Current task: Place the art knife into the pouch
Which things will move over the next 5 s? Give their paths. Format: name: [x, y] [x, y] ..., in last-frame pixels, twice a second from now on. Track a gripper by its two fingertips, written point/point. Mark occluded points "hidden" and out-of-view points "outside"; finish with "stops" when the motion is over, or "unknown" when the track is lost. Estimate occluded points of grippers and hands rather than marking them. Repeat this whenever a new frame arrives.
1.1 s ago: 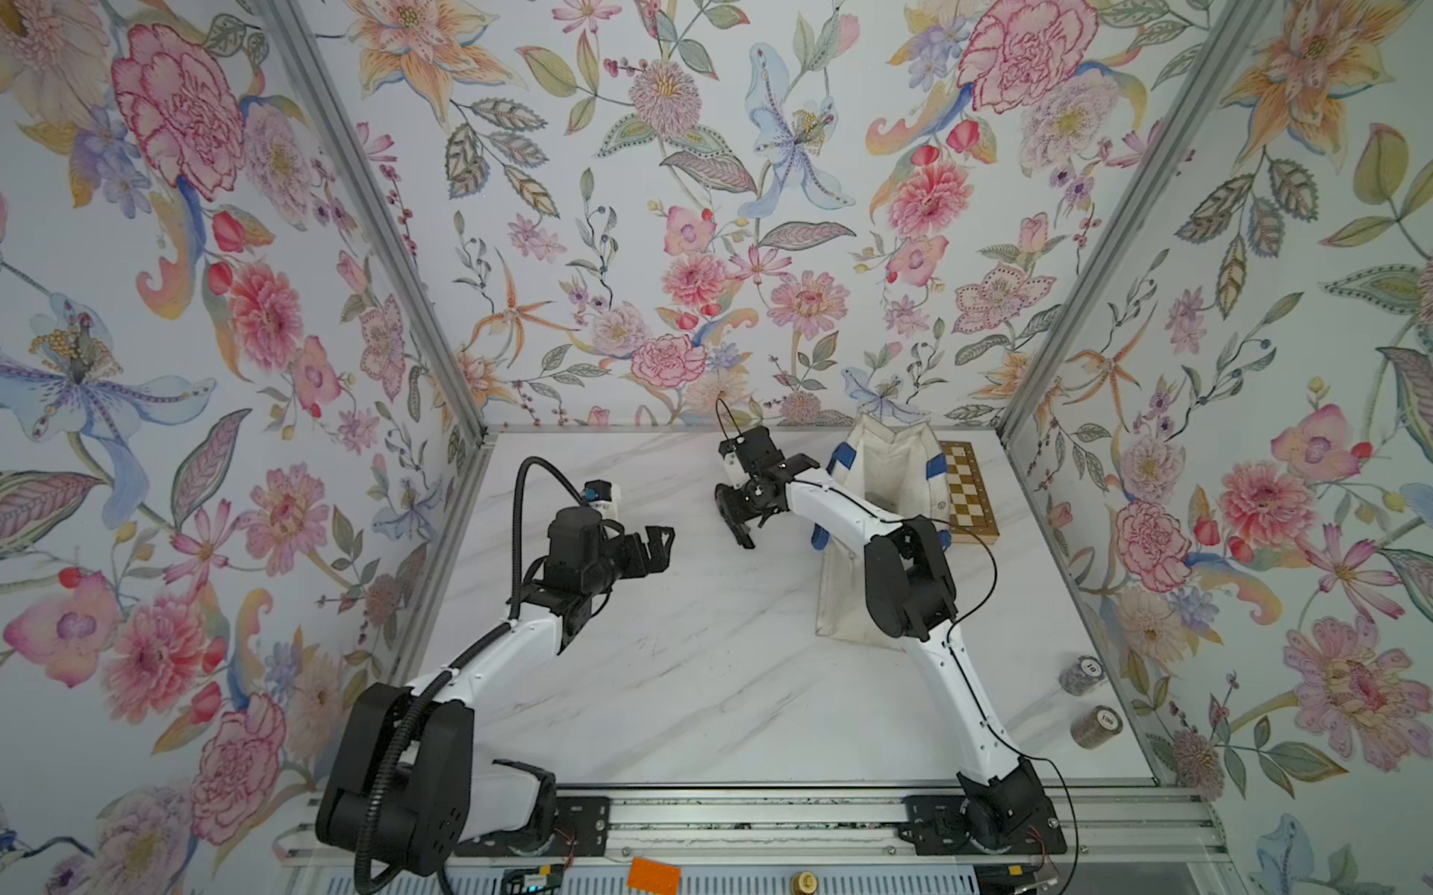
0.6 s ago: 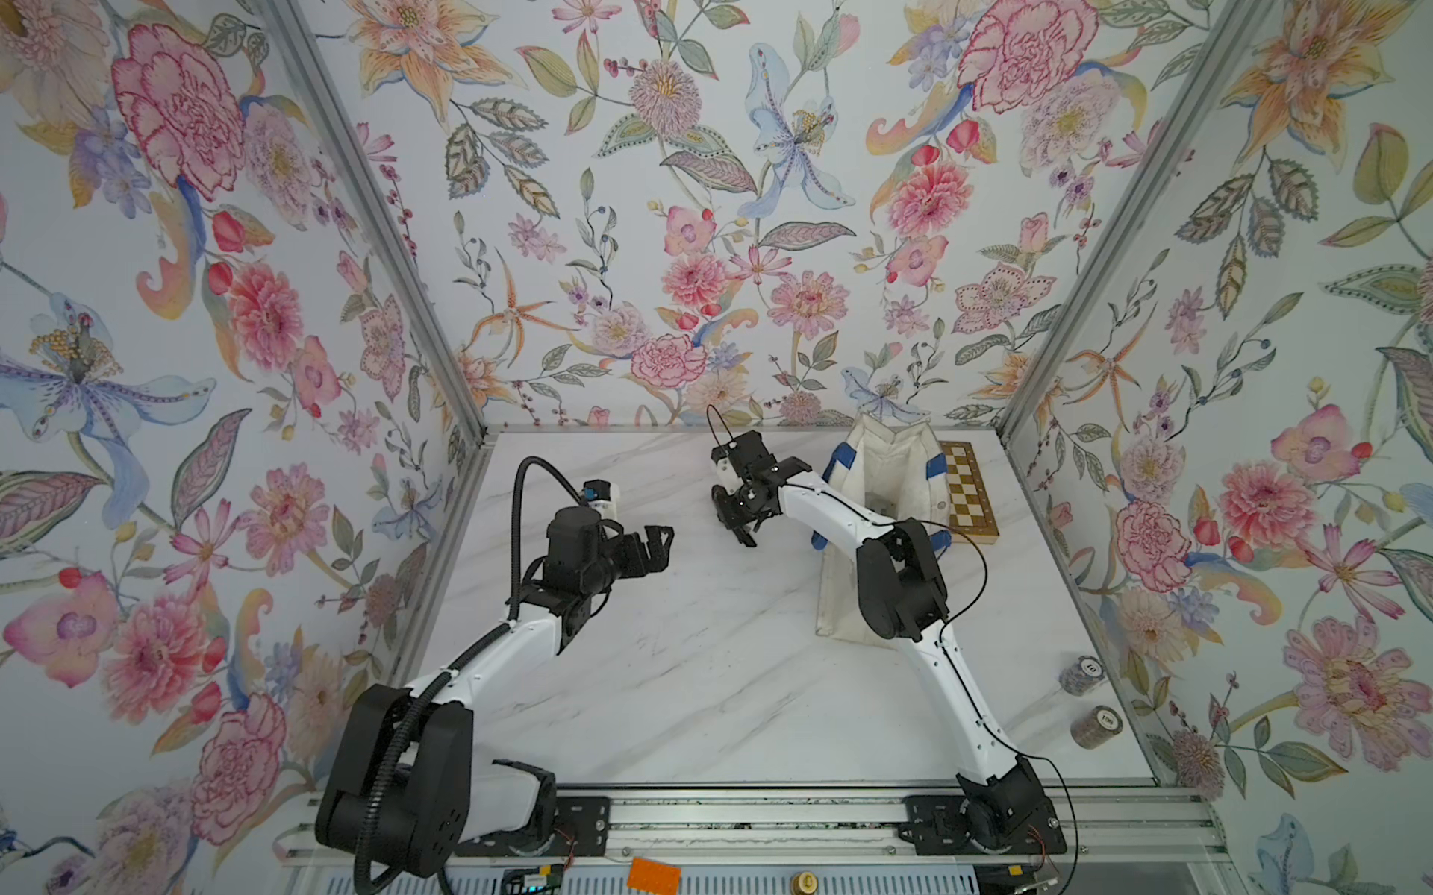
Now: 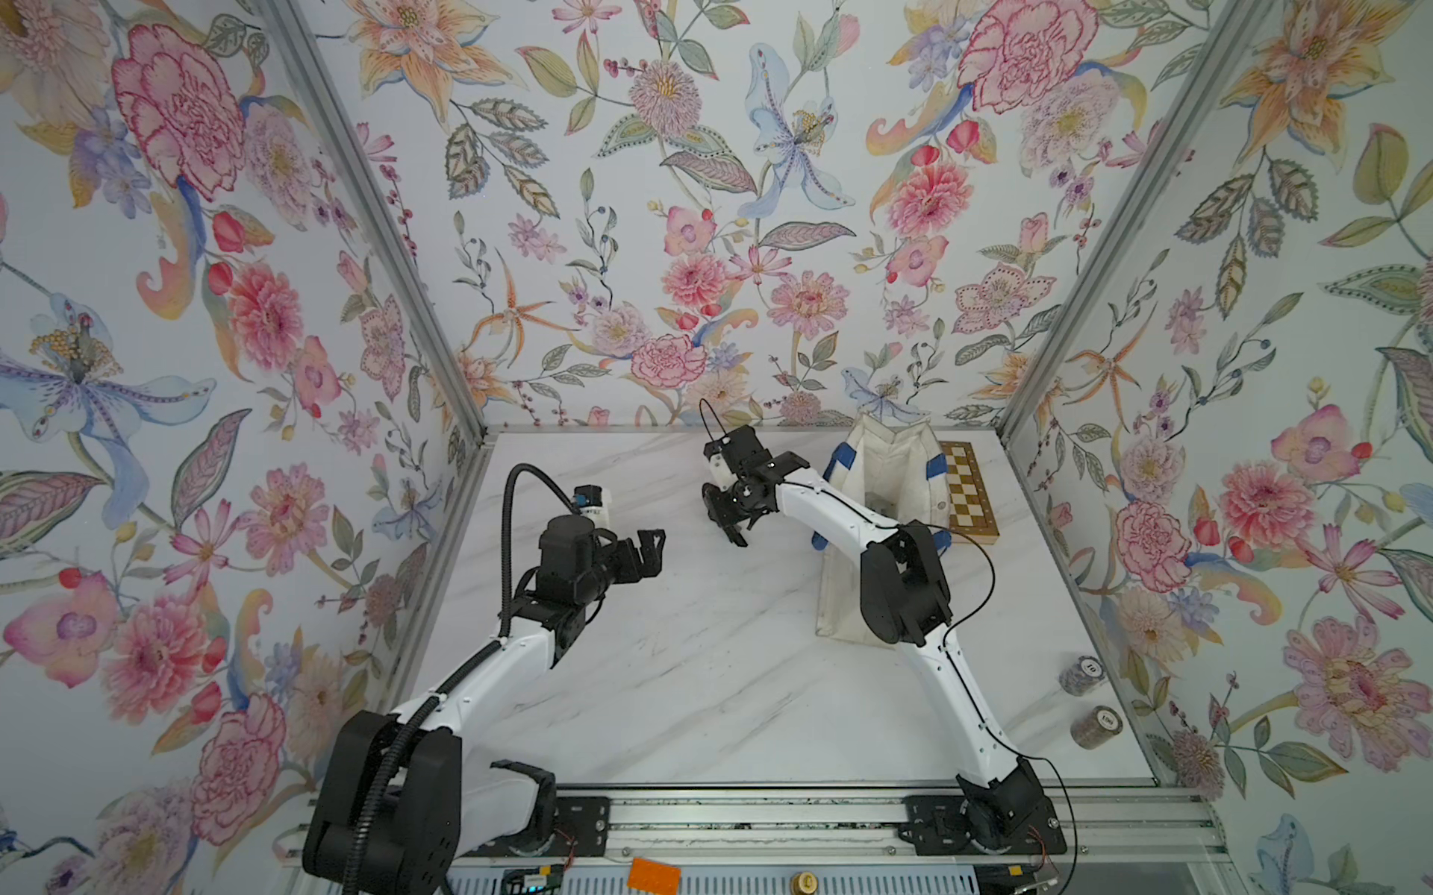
black art knife: [723, 515] [721, 439] [808, 443] [897, 472] hidden hidden hidden hidden hidden hidden hidden
robot's right gripper: [709, 513]/[723, 508] [707, 435]/[723, 430] [801, 435]/[821, 430] [896, 468]/[916, 471] [830, 450]/[890, 445] [737, 440]/[775, 421] [752, 464]/[777, 457] [756, 483]/[781, 477] [761, 495]/[782, 488] [765, 501]/[778, 495] [756, 516]/[766, 510]

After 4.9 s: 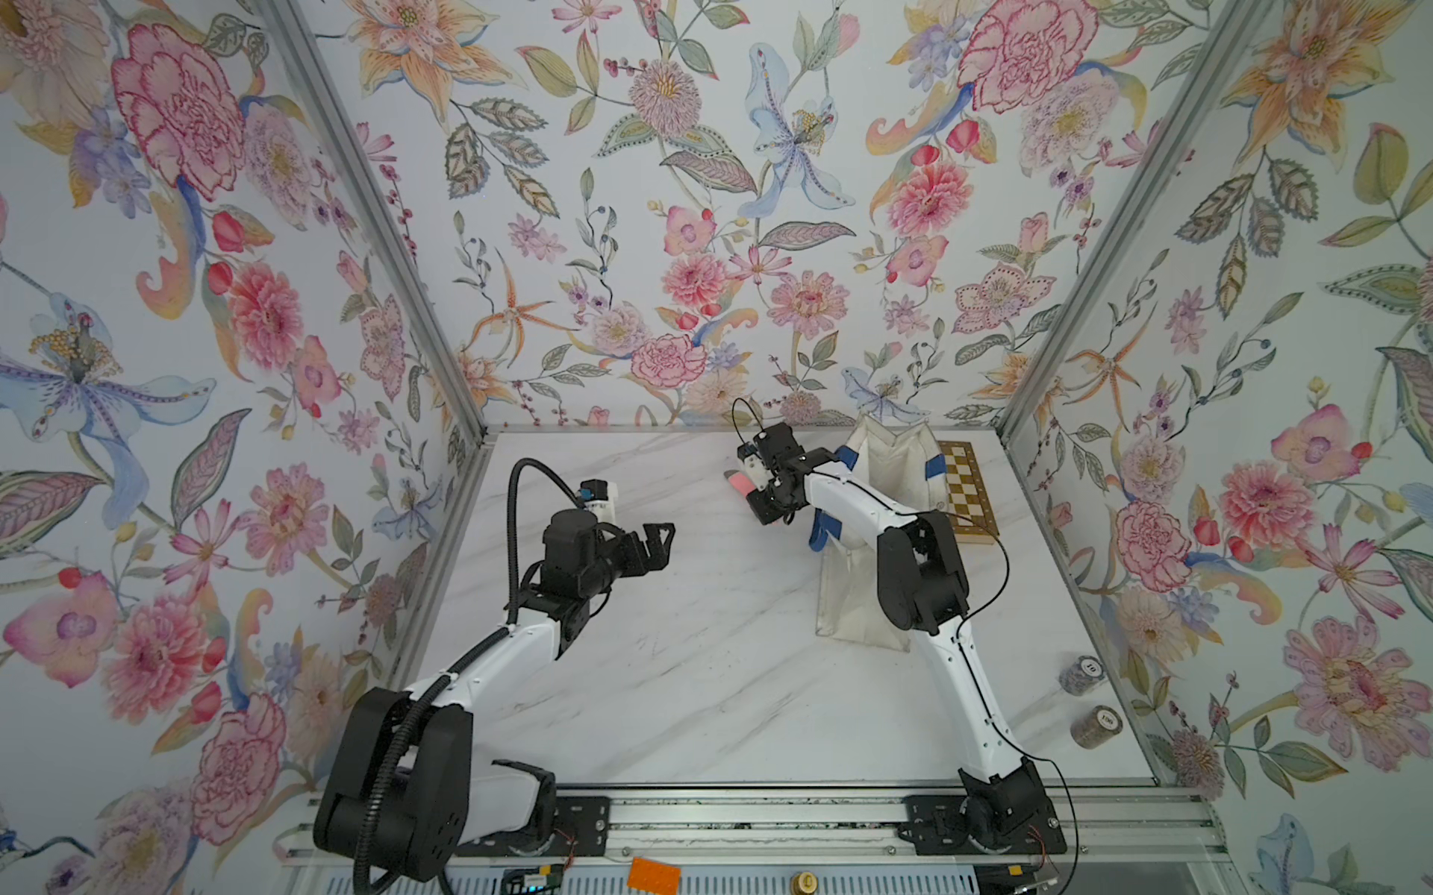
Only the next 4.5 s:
pink art knife: [748, 494] [749, 484] [750, 474] [875, 416] [882, 478] [878, 518] [878, 530] hidden hidden hidden
robot's left gripper: [627, 535]/[672, 528] [627, 534]/[672, 528] [628, 534]/[674, 527] [629, 531]/[675, 526] [629, 523]/[675, 518] [580, 501]/[636, 497] [492, 551]/[555, 536] [490, 564]/[552, 549] [507, 551]/[567, 543] [512, 549]/[572, 544]
robot's right gripper: [757, 511]/[767, 505] [760, 534]/[771, 528] [760, 497]/[771, 491] [870, 446]/[884, 444] [864, 495]/[908, 498] [893, 479]/[951, 484] [949, 539]/[1009, 559] [953, 555]/[1012, 577] [930, 550]/[989, 561] [929, 548]/[987, 557]

